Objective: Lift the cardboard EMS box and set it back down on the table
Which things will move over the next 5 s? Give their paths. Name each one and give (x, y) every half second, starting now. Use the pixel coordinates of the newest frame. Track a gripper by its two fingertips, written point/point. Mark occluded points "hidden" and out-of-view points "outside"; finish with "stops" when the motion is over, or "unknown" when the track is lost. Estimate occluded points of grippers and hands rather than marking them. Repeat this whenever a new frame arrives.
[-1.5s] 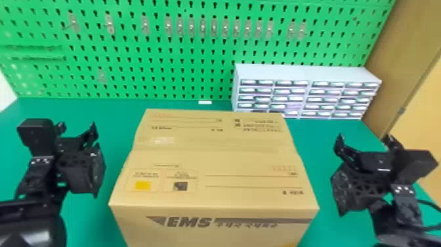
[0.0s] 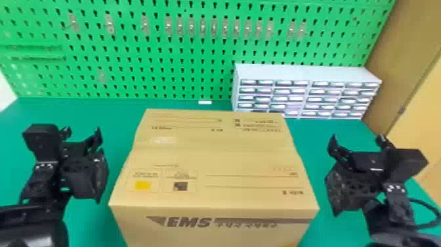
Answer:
cardboard EMS box: (214, 185) (214, 183) (215, 178) (215, 172) (216, 167) (216, 165) (216, 165) (220, 164) (223, 163) (222, 156) (220, 145)
left gripper: (68, 128)/(99, 128) (68, 128)/(99, 128) (68, 128)/(99, 128) (68, 128)/(99, 128) (68, 128)/(99, 128) (78, 127)/(108, 128) (94, 127)/(123, 128) (109, 125)/(137, 128) (115, 124)/(143, 128) (113, 114)/(142, 118) (110, 99)/(139, 102)
right gripper: (333, 135)/(380, 135) (334, 135)/(381, 135) (334, 135)/(381, 135) (334, 134)/(381, 134) (334, 134)/(382, 134) (330, 132)/(378, 131) (324, 129)/(371, 127) (315, 127)/(361, 124) (311, 125)/(356, 122) (311, 116)/(357, 113) (312, 103)/(358, 99)

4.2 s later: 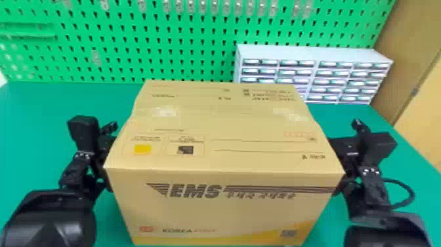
cardboard EMS box: (223, 162) (221, 151) (219, 140) (217, 135) (215, 133) (212, 132) (210, 137) (207, 147) (208, 155) (211, 158) (215, 161)
left gripper: (115, 123)/(143, 127) (112, 108)/(140, 111) (108, 93)/(138, 96) (105, 86)/(135, 89) (102, 85)/(132, 87) (100, 84)/(129, 86) (98, 89)/(128, 91) (97, 98)/(128, 101) (100, 108)/(129, 111) (95, 110)/(123, 112) (77, 109)/(107, 110)
right gripper: (311, 124)/(356, 121) (311, 111)/(357, 107) (312, 97)/(358, 94) (311, 91)/(357, 87) (308, 88)/(355, 85) (306, 86)/(352, 82) (301, 92)/(347, 88) (294, 103)/(340, 100) (292, 115)/(337, 112) (303, 121)/(348, 120) (331, 121)/(376, 124)

